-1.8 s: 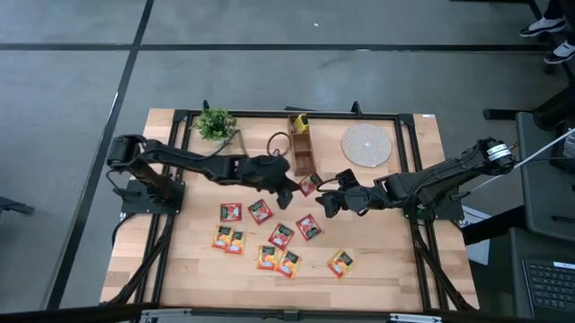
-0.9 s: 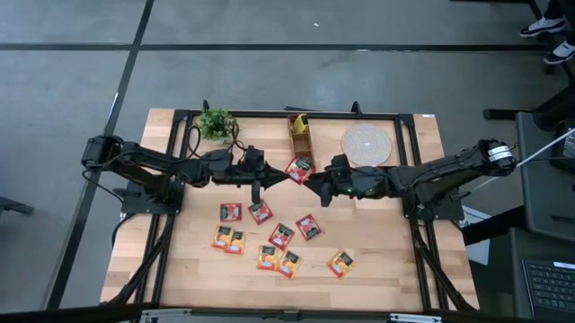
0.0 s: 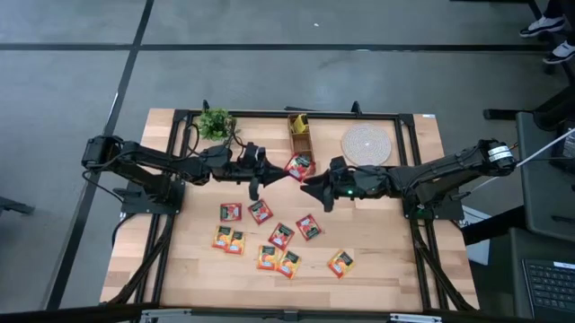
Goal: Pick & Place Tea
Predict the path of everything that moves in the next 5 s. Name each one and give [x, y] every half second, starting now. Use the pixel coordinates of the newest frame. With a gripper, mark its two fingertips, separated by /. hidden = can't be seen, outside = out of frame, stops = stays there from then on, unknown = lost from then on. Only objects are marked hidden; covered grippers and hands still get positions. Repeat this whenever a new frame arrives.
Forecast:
red tea packet: [299, 167] [299, 169] [299, 169] [298, 169] [297, 171] [297, 180] [297, 186] [298, 189] [297, 191] [297, 191] [298, 183]
robot's left gripper: [290, 173]/[290, 173] [290, 175]/[290, 175] [290, 175]/[290, 175] [290, 175]/[290, 175] [290, 176]/[289, 178] [291, 174]/[286, 183] [294, 174]/[291, 185] [295, 172]/[293, 183] [299, 177]/[298, 187] [299, 179]/[298, 186] [298, 179]/[298, 179]
robot's right gripper: [300, 187]/[303, 180] [300, 184]/[302, 177] [300, 181]/[301, 178] [300, 181]/[300, 181] [300, 181]/[300, 181] [301, 190]/[301, 190] [303, 198]/[303, 198] stops

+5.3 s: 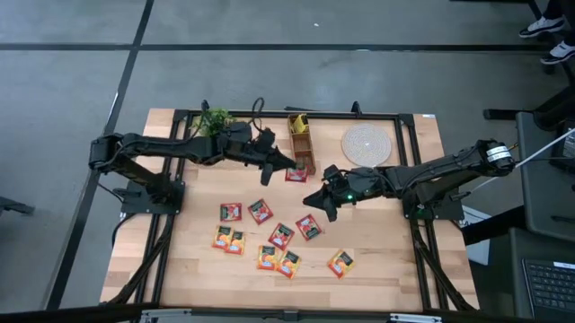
red tea packet: [296, 172] [291, 143] [294, 134] [296, 137] [299, 140] [301, 146] stops
robot's left gripper: [296, 164]/[296, 164] [290, 135]/[290, 135] [291, 129]/[291, 129] [293, 127]/[293, 127] [302, 122]/[302, 122] [296, 129]/[296, 129] [296, 138]/[296, 138] [297, 139]/[297, 139] [299, 139]/[302, 140] [304, 137]/[307, 138] [303, 134]/[303, 135]
robot's right gripper: [303, 202]/[304, 200] [303, 190]/[304, 189] [303, 183]/[305, 181] [303, 183]/[305, 182] [303, 184]/[304, 182] [303, 189]/[304, 187] [305, 193]/[306, 191] [304, 193]/[306, 192] [304, 193]/[306, 192] [305, 193]/[306, 191] [321, 189]/[321, 189]

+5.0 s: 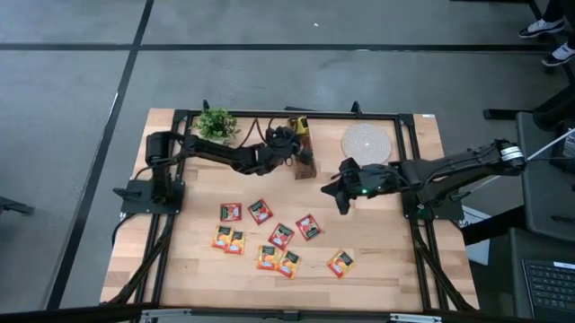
robot's left gripper: [303, 134]/[303, 135] [287, 136]/[287, 136] [286, 138]/[286, 138] [291, 148]/[291, 148] [296, 146]/[296, 146] [300, 148]/[300, 148] [316, 148]/[316, 148] [316, 149]/[316, 149] [295, 171]/[296, 172] [283, 189]/[286, 195] [278, 198]/[281, 204]
robot's right gripper: [321, 189]/[321, 189] [328, 183]/[328, 183] stops

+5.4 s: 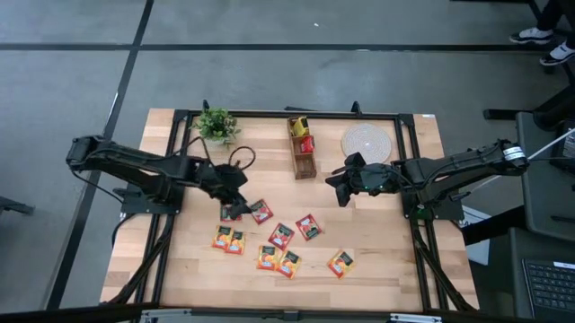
robot's left gripper: [247, 203]/[252, 211] [226, 202]/[233, 211] [221, 205]/[225, 218] [217, 206]/[222, 218] [223, 212]/[224, 215] [226, 214]/[226, 214] [229, 205]/[230, 208] [228, 191]/[233, 203] [225, 198]/[228, 211] [225, 197]/[227, 209] [227, 206]/[227, 206]

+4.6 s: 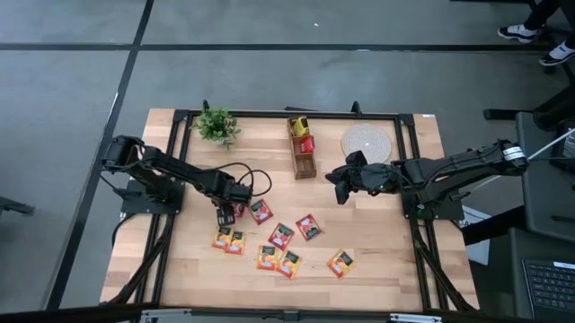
robot's left gripper: [225, 199]/[227, 209] [228, 206]/[228, 206] [234, 204]/[234, 204] [229, 192]/[232, 198] [226, 196]/[226, 197] [229, 200]/[229, 200] [230, 205]/[230, 205] [246, 210]/[246, 210] [253, 209]/[253, 210] stops

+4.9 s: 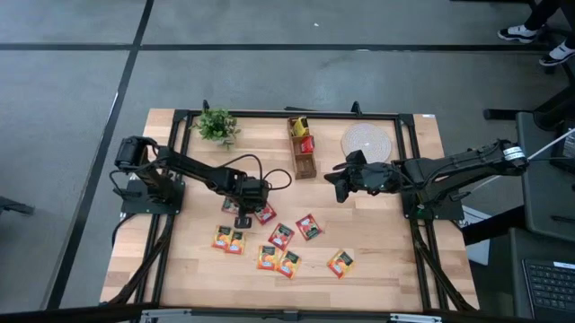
red tea packet: [264, 213] [267, 212] [269, 212] [271, 212] [274, 213] [277, 214] [278, 214] [279, 214] [283, 213] [282, 213] [279, 216]
robot's left gripper: [252, 211]/[252, 211] [256, 210]/[256, 210] [257, 211]/[257, 211] [261, 211]/[261, 211] [268, 211]/[268, 211] [267, 212]/[267, 212] [269, 212]/[269, 212] [271, 211]/[271, 211] [275, 213]/[275, 213] [275, 213]/[275, 213] [280, 207]/[280, 207]
robot's right gripper: [325, 177]/[325, 176] [311, 201]/[312, 200] [288, 221]/[296, 219] [283, 215]/[292, 215] [283, 214]/[292, 214] [283, 214]/[292, 214] [284, 216]/[292, 216] [285, 212]/[293, 213] [286, 214]/[294, 215] [290, 215]/[291, 215] [286, 217]/[286, 217]

